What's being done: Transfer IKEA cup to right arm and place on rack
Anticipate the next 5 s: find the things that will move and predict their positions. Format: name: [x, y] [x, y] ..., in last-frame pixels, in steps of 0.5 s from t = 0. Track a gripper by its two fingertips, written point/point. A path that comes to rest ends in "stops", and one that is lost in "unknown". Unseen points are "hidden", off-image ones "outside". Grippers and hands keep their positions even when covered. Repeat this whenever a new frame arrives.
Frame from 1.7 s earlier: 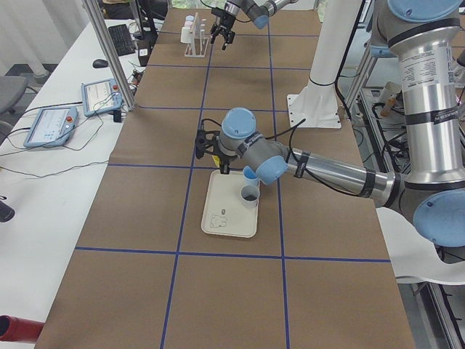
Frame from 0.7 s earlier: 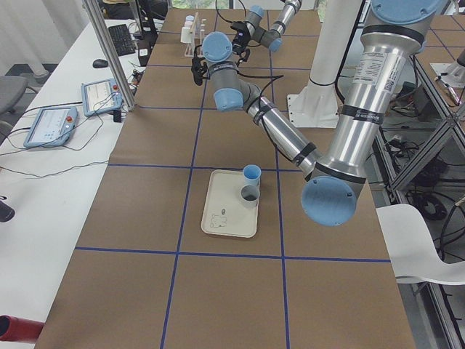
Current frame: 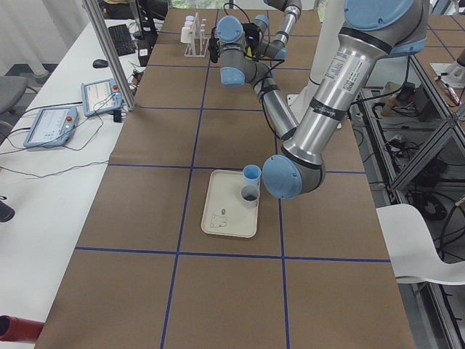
yellow cup: [244, 50] [245, 50] [245, 49] [245, 49] [245, 49] [244, 49] [244, 49] hidden hidden [214, 22] [211, 22]
robot's left gripper: [242, 63]/[242, 62] [243, 61]/[243, 61] [241, 62]/[241, 61] [240, 63]/[240, 63] [240, 63]/[240, 63] [241, 63]/[241, 63] [240, 67]/[239, 55] [232, 76]/[231, 56] [220, 110]/[221, 90] [206, 144]/[212, 126] [204, 156]/[212, 140]
robot's right gripper: [248, 68]/[232, 63] [250, 67]/[233, 63] [253, 67]/[236, 63] [254, 65]/[236, 60] [251, 63]/[235, 58] [247, 62]/[235, 57] [244, 62]/[232, 57] [236, 63]/[224, 57] [224, 51]/[214, 44] [220, 32]/[210, 26] [219, 10]/[208, 7]

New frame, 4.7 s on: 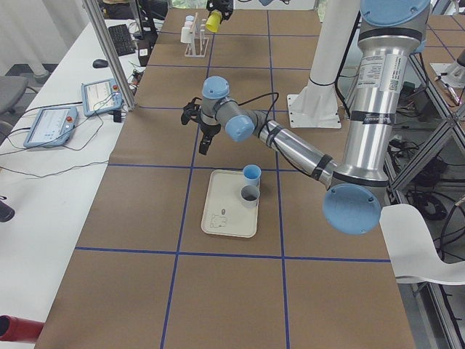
yellow cup: [214, 22] [209, 22] [205, 22] [200, 22] [200, 24] [201, 28] [203, 32] [204, 36] stops
robot's left gripper: [204, 154]/[212, 137] [204, 157]/[212, 140] [204, 156]/[212, 140] [205, 156]/[213, 139] [205, 156]/[213, 139] [205, 156]/[213, 139] [205, 155]/[213, 139] [206, 159]/[214, 142] [210, 171]/[217, 154] [220, 185]/[227, 168] [234, 199]/[241, 181]
robot's right gripper: [220, 22]/[210, 17] [216, 5]/[206, 3] [210, 10]/[200, 10] [206, 16]/[196, 16] [206, 18]/[197, 19] [206, 21]/[196, 22] [207, 20]/[194, 23] [207, 24]/[194, 24] [213, 40]/[199, 33] [218, 56]/[207, 48] [223, 61]/[212, 53]

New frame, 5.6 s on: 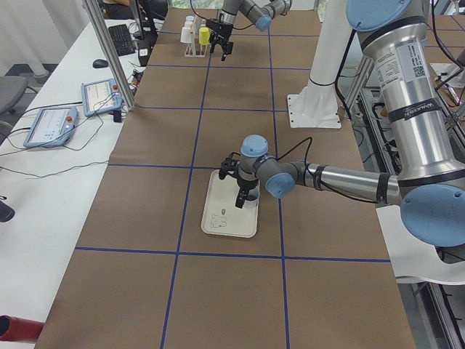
grey cup: [250, 196] [250, 195] [249, 188] [240, 161] [227, 126] [219, 105] hidden hidden hidden hidden hidden
robot's left gripper: [239, 207]/[247, 190] [241, 206]/[245, 197] [244, 197]/[244, 197] [236, 185]/[237, 184] [219, 145]/[220, 145] [217, 93]/[217, 93] [233, 75]/[233, 75] [242, 72]/[242, 71] [244, 72]/[244, 72] [243, 74]/[242, 73] [241, 76]/[241, 75]
robot's right gripper: [223, 61]/[212, 54] [223, 61]/[213, 54] [223, 61]/[212, 54] [223, 64]/[212, 57] [224, 74]/[212, 66] [233, 81]/[220, 74] [243, 80]/[229, 74] [246, 79]/[231, 73] [249, 79]/[233, 73] stops

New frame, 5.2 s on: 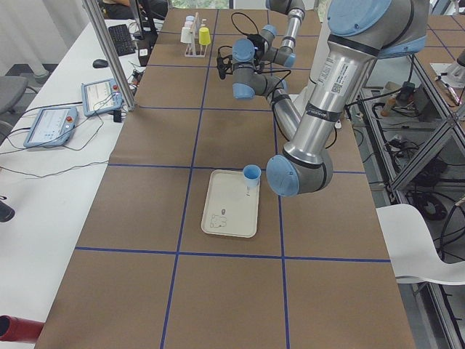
grey cup: hidden hidden hidden hidden hidden [216, 34] [212, 26] [204, 10] [201, 11] [199, 15] [199, 18]
robot's left gripper: [241, 76]/[241, 76] [240, 76]/[240, 76] [240, 75]/[240, 72] [236, 83]/[234, 64] [223, 109]/[224, 90] [208, 140]/[214, 125] [200, 161]/[211, 147] stops
robot's right gripper: [251, 78]/[235, 72] [248, 76]/[233, 69] [245, 75]/[234, 70] [241, 76]/[230, 70] [230, 69]/[221, 61] [224, 48]/[215, 39] [220, 22]/[210, 16] [215, 2]/[205, 1] [210, 2]/[201, 2] [209, 10]/[200, 9] [209, 14]/[200, 12]

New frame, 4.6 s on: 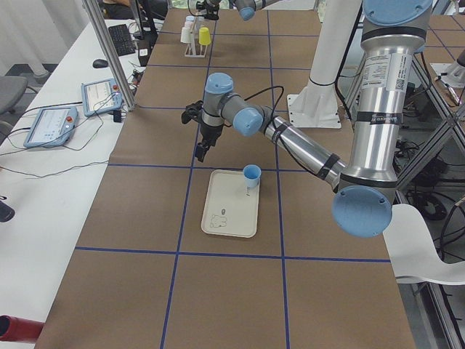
grey cup: [199, 16] [199, 19] [199, 21] [199, 23] [199, 24] [199, 26] [200, 28] stops
robot's left gripper: [201, 161]/[212, 147] [201, 161]/[212, 146] [201, 161]/[212, 146] [201, 161]/[212, 146] [201, 161]/[212, 146] [201, 161]/[212, 146] [201, 161]/[212, 146] [202, 160]/[212, 146] [206, 162]/[213, 147] [224, 171]/[230, 154] [238, 176]/[243, 160]
robot's right gripper: [209, 11]/[200, 10] [209, 14]/[200, 13] [209, 16]/[200, 16] [210, 18]/[201, 18] [210, 18]/[200, 18] [207, 19]/[197, 20] [206, 18]/[194, 20] [208, 23]/[195, 20] [214, 39]/[202, 31] [218, 53]/[208, 45] [219, 55]/[209, 48]

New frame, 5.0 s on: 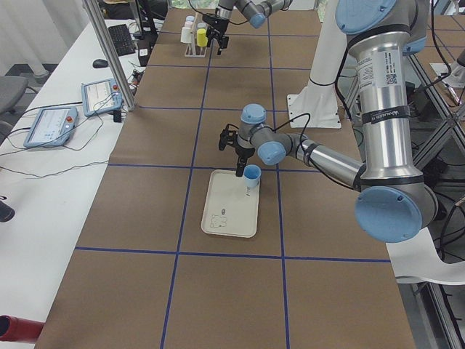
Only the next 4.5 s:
blue cup: [251, 176] [251, 176] [251, 176] [250, 172] [248, 164] [246, 156] hidden hidden hidden hidden
robot's left gripper: [239, 176]/[243, 160] [246, 184]/[250, 167] [251, 187]/[255, 171] [253, 183]/[254, 176] [253, 177]/[253, 177] [244, 159]/[244, 158] [236, 119]/[236, 119] [233, 85]/[233, 85] [237, 68]/[237, 68] [242, 68]/[242, 67]
robot's right gripper: [219, 55]/[209, 48] [219, 55]/[209, 48] [219, 55]/[209, 48] [219, 55]/[209, 48] [220, 56]/[210, 49] [223, 60]/[212, 53] [227, 65]/[215, 60] [238, 68]/[223, 65] [246, 71]/[231, 67] [250, 72]/[234, 68]

